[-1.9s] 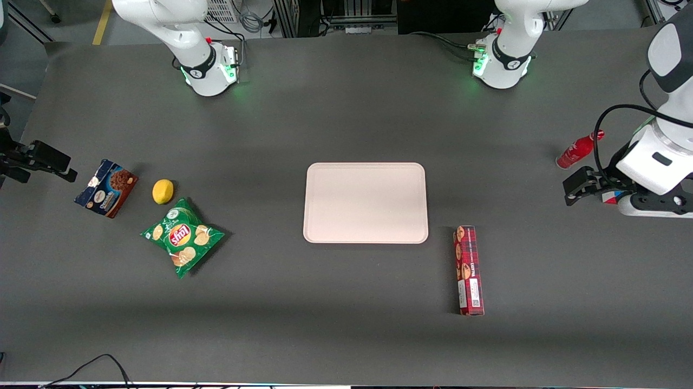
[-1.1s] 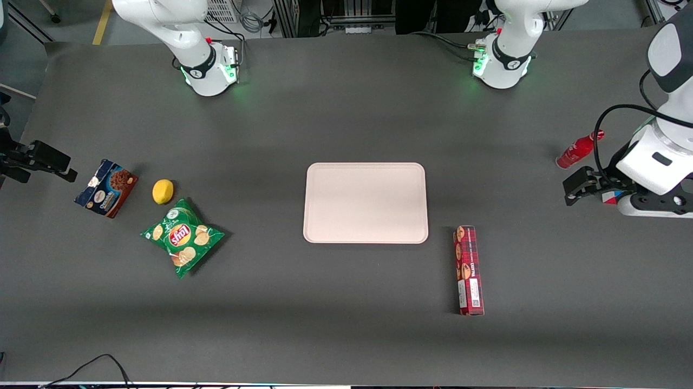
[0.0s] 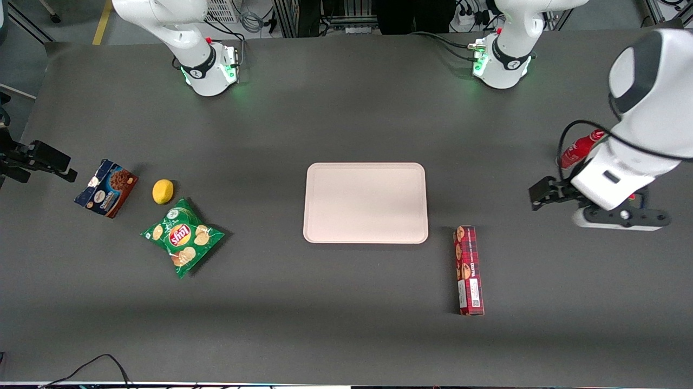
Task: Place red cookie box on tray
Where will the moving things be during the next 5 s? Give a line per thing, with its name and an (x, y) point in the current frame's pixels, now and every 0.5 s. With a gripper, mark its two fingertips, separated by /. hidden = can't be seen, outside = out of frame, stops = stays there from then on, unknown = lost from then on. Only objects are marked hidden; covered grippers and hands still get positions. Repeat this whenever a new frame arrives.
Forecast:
red cookie box: (468, 270) (468, 270) (468, 270) (468, 270) (468, 270) (468, 270) (478, 268) (489, 265) (500, 262) (539, 214) (501, 204)
gripper: (534, 206)/(577, 209) (503, 223)/(542, 225) (477, 243)/(511, 245) (456, 253)/(489, 255) (451, 259)/(482, 263) (449, 264)/(479, 268) (458, 269)/(470, 270) (471, 273)/(484, 275) (490, 256)/(506, 258) (527, 211)/(546, 212) (498, 202)/(515, 202)

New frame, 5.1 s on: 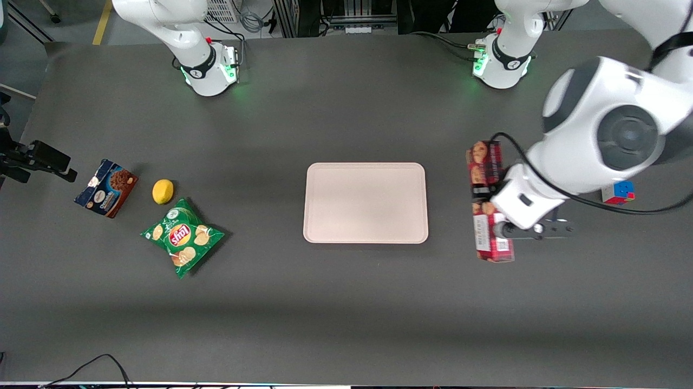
red cookie box: (489, 202) (448, 188) (419, 184) (415, 191) (412, 197) (409, 200) stops
gripper: (481, 200)/(498, 200) (437, 187)/(452, 187) (408, 181)/(421, 181) (408, 188)/(420, 189) (404, 195)/(416, 195) (398, 198)/(410, 199) (399, 200)/(410, 201) (399, 201)/(410, 201) (400, 200)/(411, 201) (398, 199)/(418, 199) (394, 197)/(422, 197)

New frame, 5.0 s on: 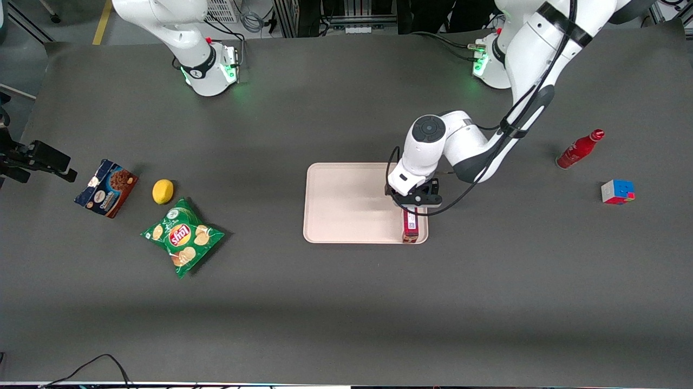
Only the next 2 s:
gripper: (394, 197)/(422, 197) (396, 204)/(426, 204) (420, 192)/(455, 195) (501, 189)/(542, 197) (561, 165)/(610, 170)

